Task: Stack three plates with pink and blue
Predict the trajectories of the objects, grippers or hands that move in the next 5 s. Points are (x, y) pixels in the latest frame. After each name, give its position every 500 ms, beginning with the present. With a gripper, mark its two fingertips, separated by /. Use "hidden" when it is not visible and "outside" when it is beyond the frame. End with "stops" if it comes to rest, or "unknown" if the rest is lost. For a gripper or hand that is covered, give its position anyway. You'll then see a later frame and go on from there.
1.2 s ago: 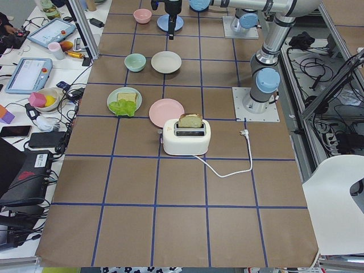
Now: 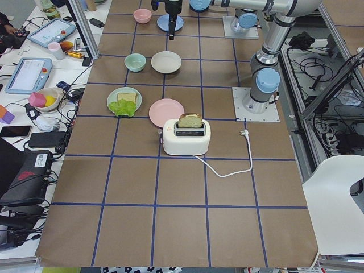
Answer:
pink plate: (167, 113) (167, 113) (167, 113) (167, 113) (167, 113) (168, 113) (165, 102) (162, 84) (164, 69) (166, 58) (166, 59)
blue plate: (170, 23) (170, 23) (170, 23) (170, 23) (170, 23) (170, 23) (169, 21) (166, 18) (163, 12) (160, 8) (158, 8)
right gripper: (171, 39)/(171, 37) (171, 60)/(170, 57) (171, 80)/(170, 77) (171, 95)/(169, 93) (170, 97)/(169, 95) (170, 99)/(169, 97) (167, 90)/(166, 88) (165, 72)/(165, 71) (168, 58)/(167, 56) (169, 47)/(169, 45) (167, 47)/(167, 44)

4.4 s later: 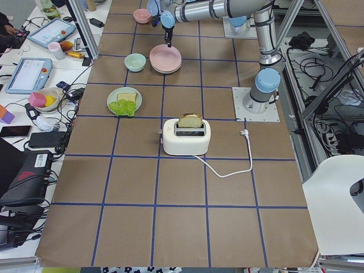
blue plate: (160, 8) (159, 8) (157, 8) (156, 15) (157, 28) (160, 40) (162, 52) (165, 58) stops
right gripper: (169, 47)/(169, 46) (168, 47)/(167, 44) (166, 46)/(166, 43) (164, 44)/(164, 41) (164, 40)/(164, 37) (167, 39)/(167, 36) (169, 37)/(169, 35) stops
left gripper: outside outside outside outside (160, 18)/(160, 16) (164, 30)/(164, 28) (168, 42)/(168, 41) (169, 47)/(169, 44) (162, 35)/(162, 32) (154, 19)/(154, 17) outside

